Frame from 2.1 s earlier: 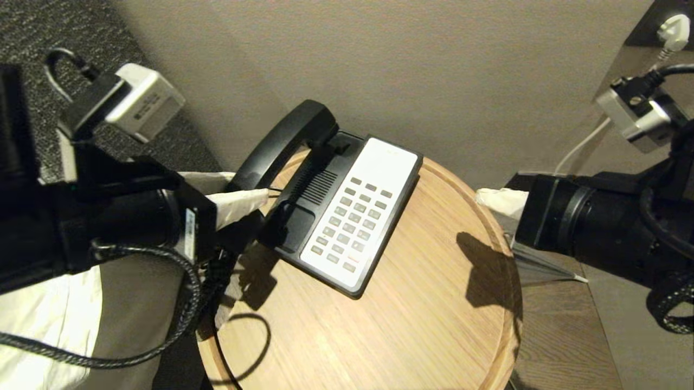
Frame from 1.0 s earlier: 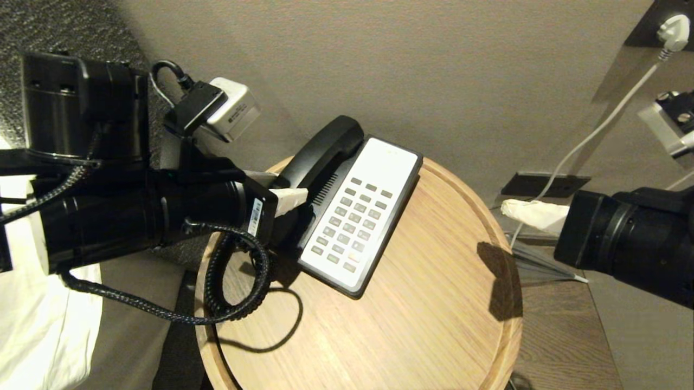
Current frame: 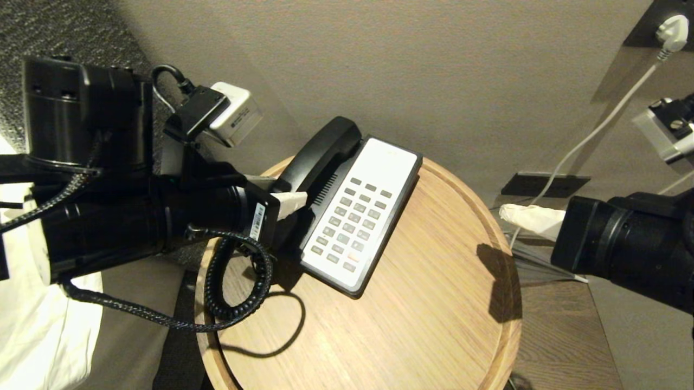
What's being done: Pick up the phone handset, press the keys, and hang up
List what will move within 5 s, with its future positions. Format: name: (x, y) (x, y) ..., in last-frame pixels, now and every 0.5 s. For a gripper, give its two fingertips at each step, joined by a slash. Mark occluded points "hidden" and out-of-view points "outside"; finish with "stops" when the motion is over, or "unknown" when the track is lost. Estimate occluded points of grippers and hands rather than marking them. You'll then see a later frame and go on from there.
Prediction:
robot's left gripper: (280, 192)/(301, 204) (284, 191)/(306, 202) (289, 198)/(311, 209) (283, 192)/(319, 210) (269, 170)/(322, 192) (220, 169)/(249, 168) (98, 247)/(99, 246) (12, 323)/(11, 323) (4, 337)/(2, 337) stops
robot's right gripper: (505, 214)/(507, 214) (506, 219)/(507, 220) (506, 222)/(508, 222) (506, 223)/(508, 223) (507, 229)/(508, 229) (492, 229)/(493, 229) (424, 210)/(425, 210) (372, 247)/(374, 247) (356, 267)/(357, 267) (354, 273)/(356, 272) (353, 275)/(355, 275)

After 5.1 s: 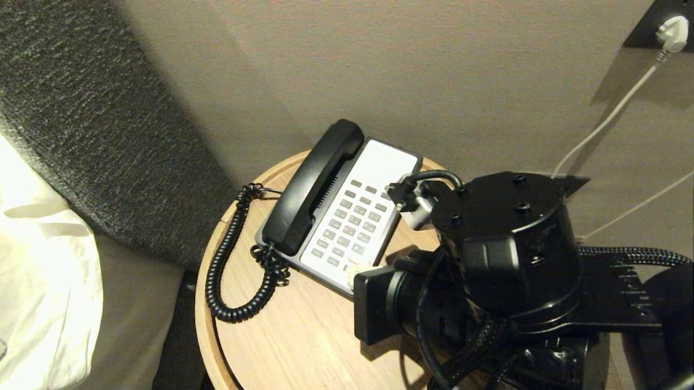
robot's left gripper: (6, 340)/(4, 341) (7, 342)/(5, 342) (8, 347)/(6, 348) (11, 341)/(10, 341) outside outside outside outside outside stops
robot's right gripper: (352, 277)/(354, 276) (351, 280)/(353, 279) (353, 266)/(354, 265) (361, 258)/(363, 258) (374, 245)/(376, 245) (390, 241)/(392, 241) (408, 246)/(410, 246) (428, 254)/(429, 254) (444, 259)/(445, 259) (484, 270)/(485, 269) (630, 250)/(631, 250)

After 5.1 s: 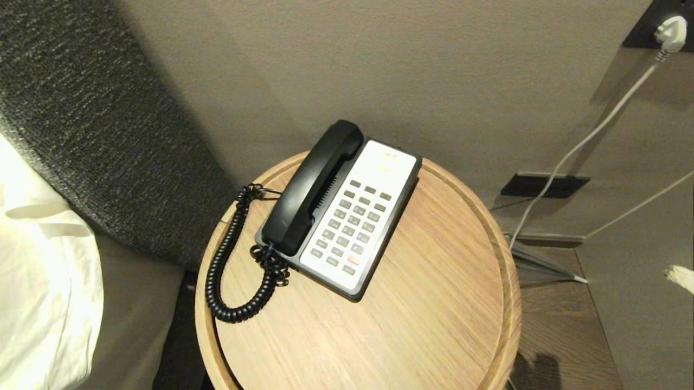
robot's right gripper: (670, 275)/(672, 276) outside outside outside outside stops

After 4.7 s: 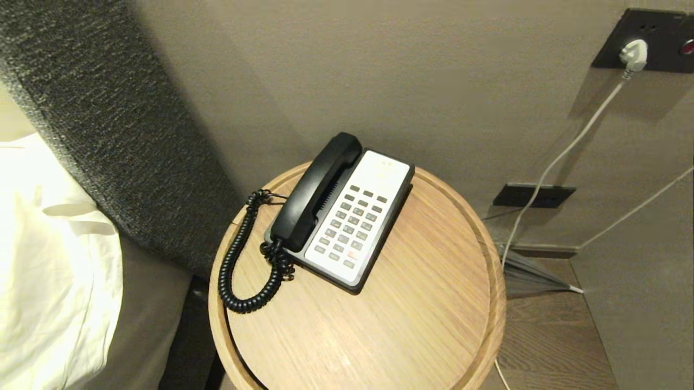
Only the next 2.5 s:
black phone handset: (314, 192) (320, 200) (323, 209) (325, 218) stops

